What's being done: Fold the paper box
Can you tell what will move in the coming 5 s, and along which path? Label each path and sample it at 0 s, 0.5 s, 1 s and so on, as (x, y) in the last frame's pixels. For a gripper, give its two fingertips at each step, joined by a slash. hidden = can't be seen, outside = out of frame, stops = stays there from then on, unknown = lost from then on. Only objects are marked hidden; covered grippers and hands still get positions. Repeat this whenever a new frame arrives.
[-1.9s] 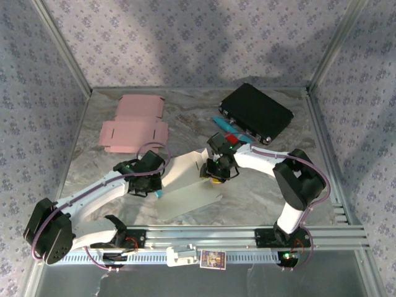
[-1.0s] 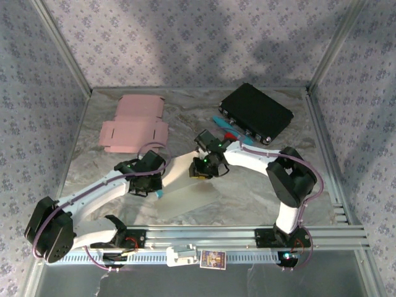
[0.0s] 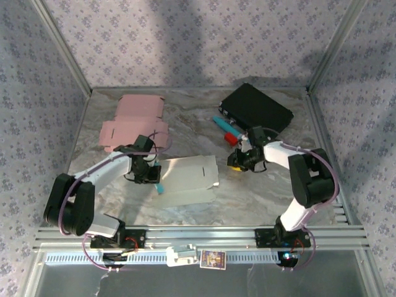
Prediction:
robot's right gripper: (227, 165)/(231, 167) (218, 170)/(221, 171) (214, 169)/(217, 171) (210, 170)/(213, 172) (206, 169)/(210, 170) (220, 162)/(224, 163) (219, 170)/(222, 171) (212, 169)/(216, 170) (209, 169)/(212, 170) (205, 168)/(209, 169) (203, 169)/(209, 168)

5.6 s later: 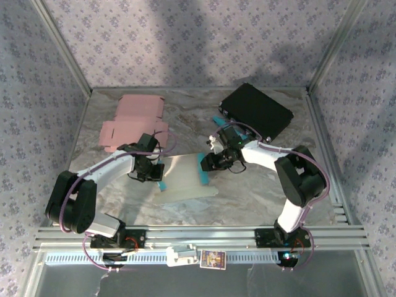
blue and cream paper box: (184, 178) (184, 178) (187, 178) (191, 178) (192, 178) (192, 177) (194, 177) stops
robot's left gripper: (159, 179)/(160, 179) (159, 179)/(160, 179) (160, 177)/(160, 177) (164, 175)/(164, 175) (166, 177)/(166, 177) (166, 177)/(166, 177) (167, 177)/(168, 177) (169, 177)/(170, 177) (167, 178)/(171, 177) (165, 175)/(172, 174) (167, 171)/(173, 170)
robot's right gripper: (202, 169)/(208, 169) (201, 169)/(207, 168) (206, 167)/(207, 167) (211, 163)/(212, 163) (211, 164)/(214, 164) (210, 163)/(215, 162) (214, 162)/(215, 162) (217, 163)/(217, 163) stops

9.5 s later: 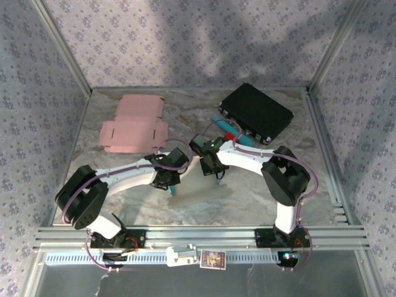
robot's left gripper: (166, 180)/(171, 180) (168, 180)/(169, 180) (169, 181)/(169, 181) (171, 180)/(172, 180) (170, 180)/(177, 180) (168, 181)/(175, 180) (169, 180)/(173, 179) (168, 178)/(169, 178) (164, 177)/(170, 176) (163, 173)/(171, 172) (167, 173)/(168, 172)

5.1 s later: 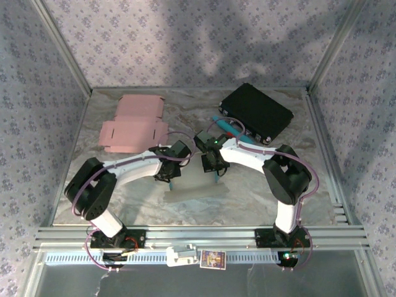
blue and cream paper box: (194, 177) (194, 176) (198, 173) (205, 169) (207, 166) (209, 164) (210, 163) (210, 163) (207, 165) (204, 168) (209, 167)
robot's left gripper: (167, 173)/(167, 173) (164, 174)/(169, 174) (155, 164)/(167, 161) (146, 159)/(157, 154) (155, 177)/(162, 173) (167, 171)/(173, 167) (158, 163)/(163, 158) (148, 171)/(153, 166) (142, 177)/(148, 172) (141, 184)/(147, 179) (144, 185)/(151, 180)
robot's right gripper: (214, 167)/(215, 167) (214, 167)/(215, 167) (218, 168)/(219, 168) (229, 181)/(229, 181) (224, 182)/(226, 185) (221, 168)/(229, 176) (186, 156)/(198, 152) (184, 164)/(190, 160) (187, 150)/(187, 150) (195, 143)/(195, 143) (207, 145)/(207, 146)

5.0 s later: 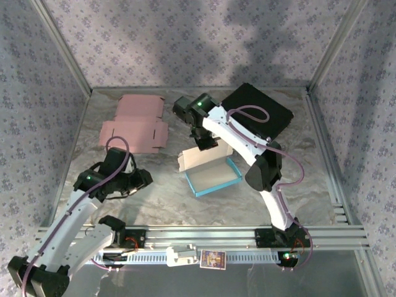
blue and cream paper box: (209, 167) (209, 168) (209, 167) (209, 167) (209, 167) (209, 167) (209, 166) (206, 163) (202, 151) (197, 136) (195, 132)
robot's left gripper: (143, 185)/(151, 181) (154, 176)/(163, 174) (165, 165)/(174, 166) (172, 162)/(180, 165) (176, 159)/(181, 161) (178, 160)/(182, 161) (180, 158)/(180, 159) (178, 153)/(178, 153) (175, 141)/(175, 141) (172, 125)/(172, 125) (173, 124)/(173, 124)
robot's right gripper: (207, 146)/(207, 146) (209, 139)/(213, 147) (238, 127)/(250, 130) (238, 142)/(246, 140) (233, 142)/(239, 138) (230, 144)/(235, 140) (228, 142)/(231, 140) (227, 142)/(228, 142) (222, 130)/(223, 130) (216, 117)/(217, 117) (216, 120)/(216, 120)

